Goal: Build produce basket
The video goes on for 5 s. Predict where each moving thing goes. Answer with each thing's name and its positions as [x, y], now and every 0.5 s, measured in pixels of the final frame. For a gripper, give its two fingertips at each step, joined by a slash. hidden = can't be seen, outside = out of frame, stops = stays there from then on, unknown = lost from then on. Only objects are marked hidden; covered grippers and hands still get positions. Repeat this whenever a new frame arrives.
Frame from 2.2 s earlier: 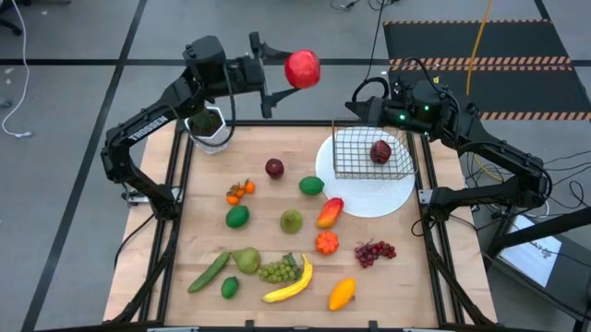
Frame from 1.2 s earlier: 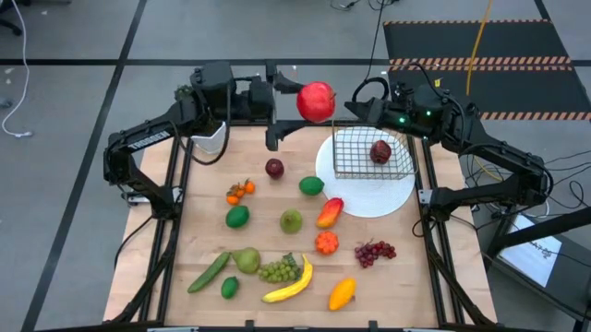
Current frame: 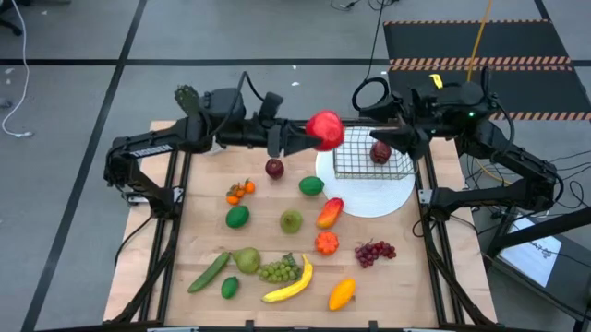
red pomegranate: [324, 130] [333, 141] [341, 152] [343, 155] [343, 157] [343, 158] [343, 159] [343, 159] [346, 155] [342, 169] [337, 183]
red-orange mango: [330, 213] [330, 213] [330, 213] [330, 213] [330, 213] [330, 213] [330, 213] [330, 213] [330, 213] [338, 218] [346, 222]
small orange pumpkin: [326, 243] [326, 243] [326, 243] [326, 243] [326, 243] [326, 243] [326, 243] [326, 243] [326, 243] [325, 251] [323, 259]
robot's left gripper: [322, 138]/[323, 143] [334, 155]/[338, 161] [338, 160]/[341, 167] [338, 162]/[341, 168] [338, 161]/[340, 169] [337, 161]/[340, 170] [337, 162]/[340, 170] [337, 161]/[340, 170] [337, 155]/[341, 166] [323, 136]/[329, 148] [295, 129]/[305, 141]
robot's right gripper: [372, 132]/[362, 112] [372, 157]/[361, 135] [362, 158]/[358, 148] [361, 155]/[359, 150] [360, 153]/[360, 152] [362, 154]/[360, 149] [360, 155]/[358, 150] [358, 155]/[358, 154] [364, 154]/[364, 154] [370, 153]/[370, 153] [357, 140]/[357, 140]

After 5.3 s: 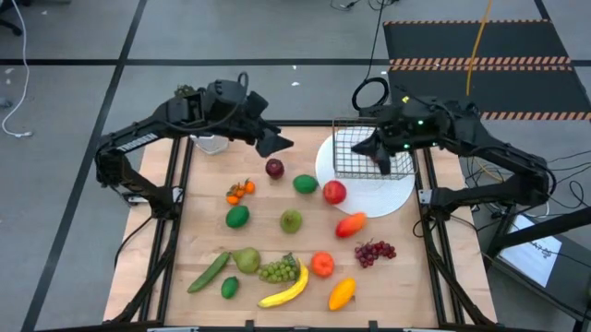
red pomegranate: [334, 192] [330, 207] [326, 222] [327, 223] [327, 224] [327, 225] [331, 212] [341, 176] [351, 141] [351, 136] [356, 142]
red-orange mango: [351, 225] [358, 230] [366, 234] stops
robot's left gripper: [281, 132]/[293, 145] [272, 142]/[283, 159] [267, 164]/[279, 179] [274, 176]/[288, 189] [273, 180]/[292, 189] [276, 179]/[294, 188] [276, 176]/[294, 184] [276, 176]/[294, 184] [274, 157]/[292, 167] [276, 143]/[293, 154] [275, 149]/[291, 161]
robot's right gripper: [351, 150]/[351, 150] [344, 166]/[345, 165] [332, 194]/[335, 185] [332, 220]/[330, 201] [331, 231]/[328, 209] [329, 232]/[327, 210] [328, 235]/[325, 217] [329, 219]/[328, 202] [346, 144]/[357, 135] [343, 138]/[358, 134] [347, 127]/[362, 125]

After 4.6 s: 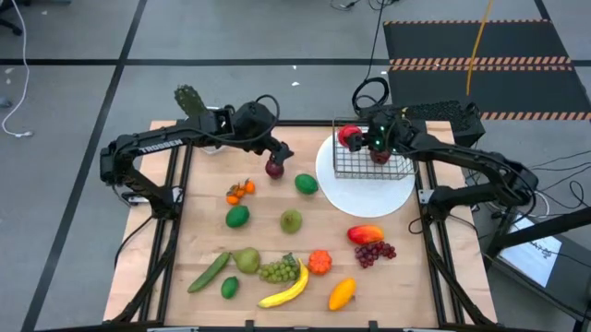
dark red apple: [274, 169] [274, 169] [274, 169] [274, 169] [275, 168] [278, 167] [281, 166] [284, 164] [284, 163] [284, 164] [290, 159]
robot's left gripper: [276, 143]/[293, 154] [275, 149]/[290, 162] [272, 152]/[287, 166] [258, 169]/[274, 181] [254, 165]/[272, 175] [259, 169]/[278, 178] [269, 167]/[285, 178] [273, 161]/[287, 175] [276, 159]/[288, 175] stops
robot's right gripper: [343, 137]/[359, 134] [348, 126]/[362, 125] [348, 133]/[360, 130] [355, 135]/[363, 132] [362, 150]/[367, 144] [364, 164]/[366, 156] [363, 153]/[370, 146] [364, 144]/[373, 141] stops

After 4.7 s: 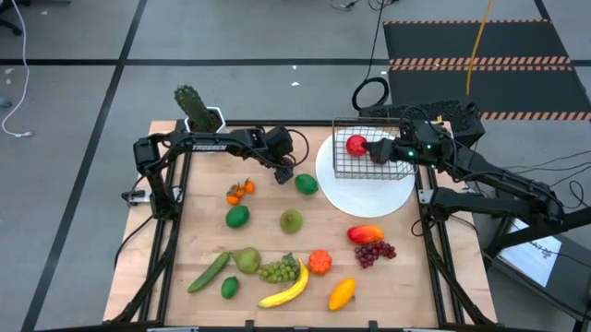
dark red apple: [284, 164] [294, 155] [306, 144] [324, 127] [334, 122] [336, 111] [335, 103] [334, 100] [336, 106] [342, 122] [345, 138]
robot's left gripper: [281, 161]/[288, 172] [283, 157]/[290, 168] [301, 135]/[310, 146] [315, 122]/[326, 125] [325, 119]/[335, 115] [322, 113]/[333, 108] [324, 98]/[333, 100] [325, 92]/[333, 107] [328, 100]/[336, 111] [337, 118]/[346, 128] [342, 135]/[351, 146]
robot's right gripper: [362, 143]/[371, 144] [361, 144]/[371, 144] [360, 156]/[370, 152] [361, 173]/[366, 165] [366, 178]/[368, 169] [366, 179]/[367, 168] [365, 174]/[368, 162] [364, 171]/[368, 164] [364, 161]/[365, 154] [370, 159]/[369, 155] [388, 165]/[388, 165]

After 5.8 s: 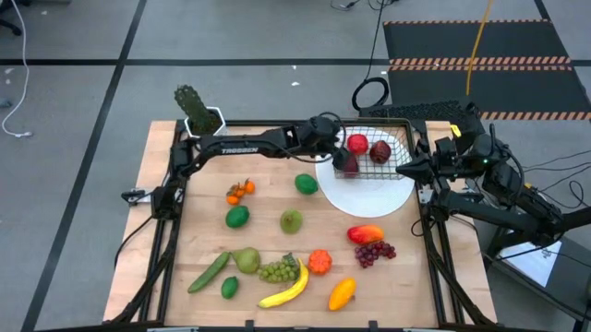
red-orange mango: [366, 234] [366, 234] [366, 234] [366, 234] [366, 234] [366, 234] [366, 234] [366, 234] [366, 234] [363, 231] [355, 220]
robot's left gripper: [339, 140]/[353, 153] [316, 141]/[325, 149] [300, 180]/[303, 186] [314, 216]/[317, 222] [313, 222]/[315, 229] [311, 227]/[313, 232] [304, 220]/[308, 225] [304, 214]/[313, 224] [307, 213]/[315, 223] [309, 215]/[316, 227] [303, 216]/[310, 227]
robot's right gripper: [396, 169]/[396, 169] [389, 175]/[389, 175] [386, 153]/[386, 153] [362, 175]/[362, 175] [355, 216]/[355, 216] [368, 235]/[369, 229] [374, 234]/[376, 218] [370, 239]/[373, 221] [366, 243]/[369, 226] [365, 241]/[369, 230] [356, 239]/[357, 234]

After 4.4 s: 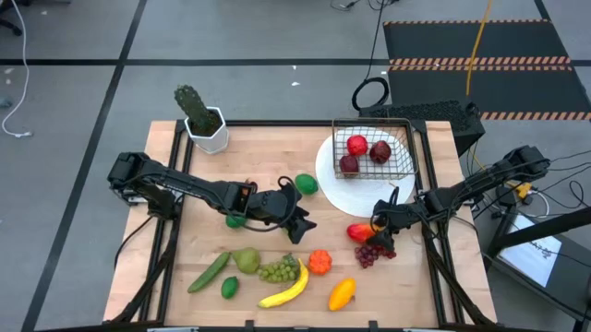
red-orange mango: [365, 233] [357, 222] [353, 205] [361, 176] [360, 160] [358, 148] [358, 147] [359, 145] [359, 136] [358, 133] [357, 129]
robot's left gripper: [309, 215]/[316, 226] [303, 217]/[310, 229] [300, 199]/[306, 210] [294, 195]/[299, 209] [293, 193]/[298, 206] [293, 189]/[299, 201] stops
robot's right gripper: [366, 241]/[370, 229] [357, 240]/[359, 233] [354, 211]/[349, 211] [365, 182]/[356, 177] [357, 169]/[357, 156] [354, 161]/[360, 142] [357, 158]/[360, 143] [357, 154]/[357, 148] [360, 138]/[356, 142] [356, 135]/[356, 141] [357, 130]/[356, 137]

